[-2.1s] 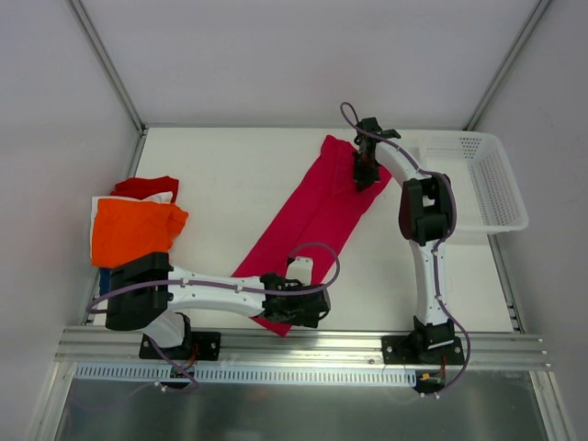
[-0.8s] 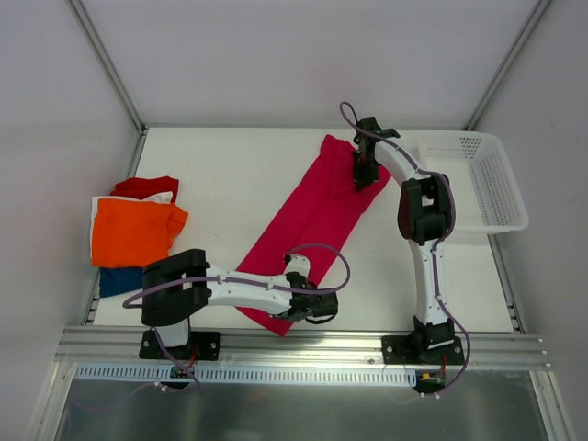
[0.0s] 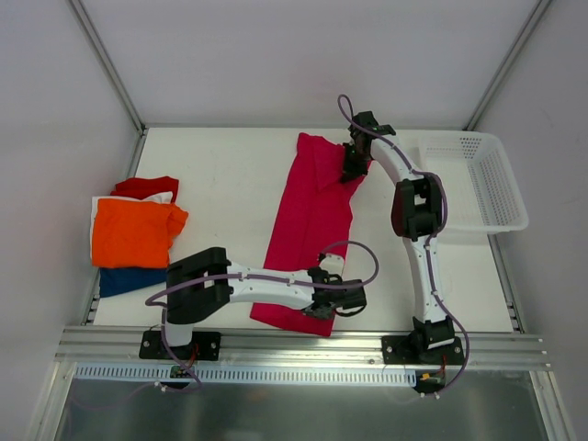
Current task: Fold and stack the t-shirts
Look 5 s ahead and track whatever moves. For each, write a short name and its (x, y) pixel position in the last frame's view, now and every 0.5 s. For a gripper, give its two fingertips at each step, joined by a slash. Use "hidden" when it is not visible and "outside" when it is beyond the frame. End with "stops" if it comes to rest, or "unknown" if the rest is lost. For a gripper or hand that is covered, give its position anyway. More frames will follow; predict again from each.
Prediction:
robot's left gripper: (316, 311)/(317, 311) (337, 302)/(338, 302) (259, 250)/(294, 250) (241, 265)/(275, 263) (227, 277)/(262, 274) (201, 281)/(234, 267) (194, 284)/(227, 269) (188, 286)/(222, 273) (187, 287)/(221, 274) (186, 287)/(221, 276) (192, 287)/(227, 275)
robot's right gripper: (343, 182)/(343, 182) (341, 182)/(342, 182) (329, 160)/(347, 158) (314, 272)/(327, 267) (296, 310)/(309, 304) (269, 318)/(282, 311) (278, 312)/(291, 305) (283, 311)/(292, 306) (287, 311)/(287, 311) (292, 316)/(292, 316) (277, 325)/(282, 322)

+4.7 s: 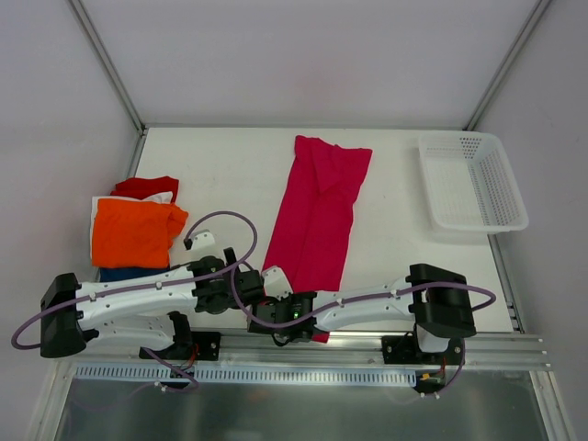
robot's left gripper: (191, 287)/(226, 275) (193, 287)/(228, 276) (218, 283)/(252, 270) (216, 283)/(249, 267) (194, 282)/(223, 261) (191, 271)/(220, 249) (192, 273)/(221, 251) (216, 280)/(217, 279) (256, 290)/(257, 290) (271, 302)/(272, 302) (297, 308)/(298, 308)
robot's right gripper: (287, 319)/(287, 319) (269, 329)/(283, 321) (280, 323)/(294, 312) (296, 310)/(296, 310) (277, 318)/(277, 318) (280, 335)/(280, 335) (283, 333)/(283, 333) (336, 284)/(336, 284) (332, 212)/(332, 212) (327, 198)/(327, 198) (331, 191)/(331, 191)

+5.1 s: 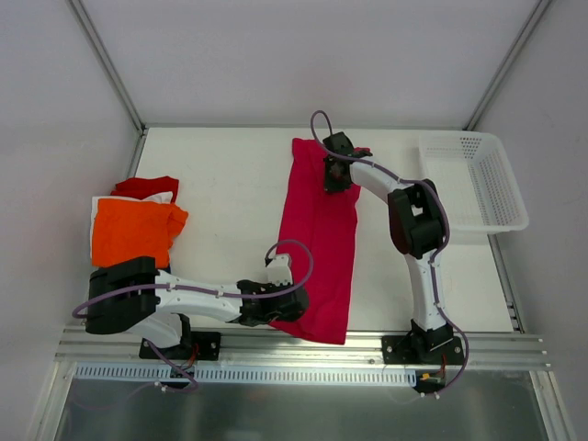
robot's left gripper: (298, 309)/(299, 309) (306, 309)/(307, 309) (271, 250)/(303, 251) (248, 293)/(279, 298) (258, 312)/(284, 316) (269, 320)/(293, 323) (270, 320)/(292, 323) (275, 320)/(296, 323) (281, 321)/(302, 324) (282, 323)/(303, 326) (280, 324)/(298, 326)
robot's right gripper: (331, 191)/(331, 191) (318, 183)/(318, 183) (349, 152)/(356, 152) (367, 273)/(390, 274) (373, 300)/(395, 306) (362, 311)/(388, 315) (339, 307)/(367, 307) (331, 311)/(359, 311) (334, 318)/(363, 317) (337, 318)/(366, 318) (330, 320)/(358, 320)

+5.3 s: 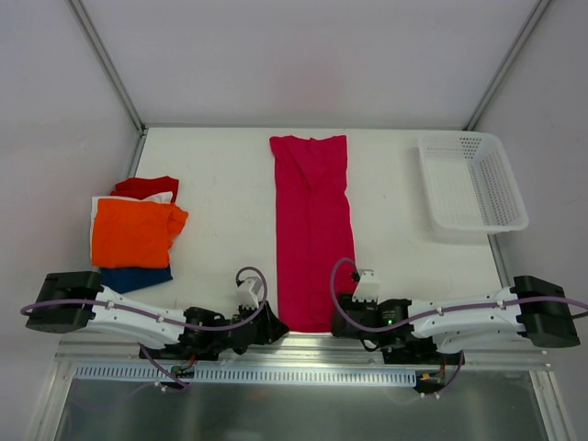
crimson t-shirt: (315, 235) (315, 235) (314, 227) (313, 212) (313, 204) (312, 197) (312, 193) (312, 193) (312, 193) (308, 201) (297, 222)
robot's left gripper: (281, 326)/(288, 327) (286, 326)/(287, 326) (286, 298)/(287, 298) (280, 267)/(281, 267) (278, 236)/(279, 235) (283, 208)/(284, 208) (265, 195)/(293, 191) (273, 182)/(301, 178) (300, 202)/(300, 202) (298, 230)/(299, 230) (290, 261)/(291, 261)
robot's right gripper: (337, 322)/(352, 322) (342, 324)/(343, 324) (341, 308)/(342, 308) (343, 270)/(343, 270) (335, 236)/(336, 236) (336, 209)/(336, 209) (326, 193)/(347, 191) (332, 172)/(354, 171) (330, 207)/(330, 207) (326, 227)/(326, 227) (322, 253)/(322, 253)

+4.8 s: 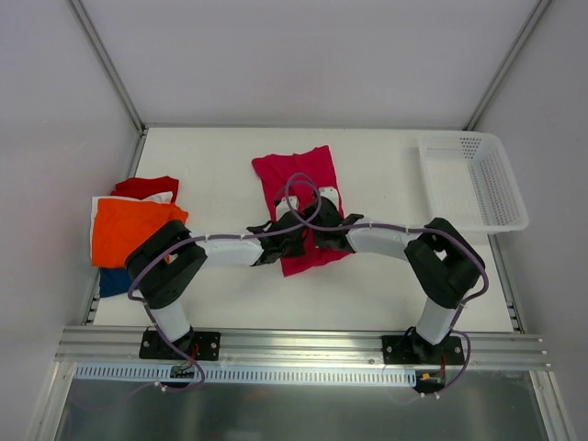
crimson t-shirt: (303, 209) (291, 235) (283, 242) (279, 244) (279, 244) (282, 242) (285, 238) stops
robot's left gripper: (300, 249)/(301, 249) (274, 273)/(275, 273) (259, 280)/(260, 280) (260, 255)/(264, 255) (249, 254)/(252, 254) (258, 247)/(261, 246) (257, 244)/(259, 244) (257, 244)/(259, 243) (239, 249)/(272, 244) (225, 286)/(252, 278) (234, 291)/(259, 283)
robot's right gripper: (321, 239)/(321, 239) (323, 267)/(323, 267) (319, 275)/(319, 275) (295, 262)/(295, 262) (302, 252)/(302, 252) (305, 248)/(305, 248) (319, 236)/(319, 236) (335, 222)/(335, 222) (327, 254)/(348, 251) (332, 279)/(353, 279) (320, 282)/(340, 283)

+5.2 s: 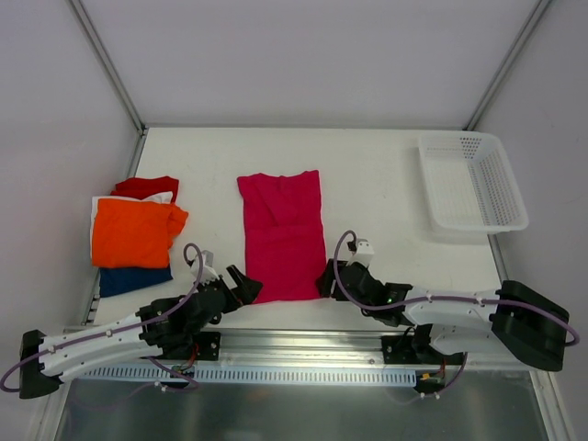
crimson t-shirt: (285, 238) (285, 238) (285, 238) (285, 238) (285, 241) (290, 243) (293, 226) (294, 204) (293, 191) (299, 183) (300, 182)
robot's left gripper: (237, 291)/(260, 283) (244, 293)/(267, 285) (248, 294)/(272, 285) (251, 294)/(268, 288) (258, 295)/(259, 294) (256, 294)/(257, 294) (253, 265)/(254, 265) (257, 222)/(258, 222) (260, 175)/(261, 174) (251, 155)/(280, 150) (282, 152)/(283, 152)
robot's right gripper: (316, 281)/(336, 282) (308, 283)/(328, 283) (309, 285)/(327, 285) (312, 286)/(324, 286) (317, 288)/(317, 288) (317, 292)/(317, 292) (319, 264)/(319, 264) (320, 225)/(320, 225) (323, 179)/(323, 179) (320, 156)/(347, 158) (330, 154)/(330, 154)

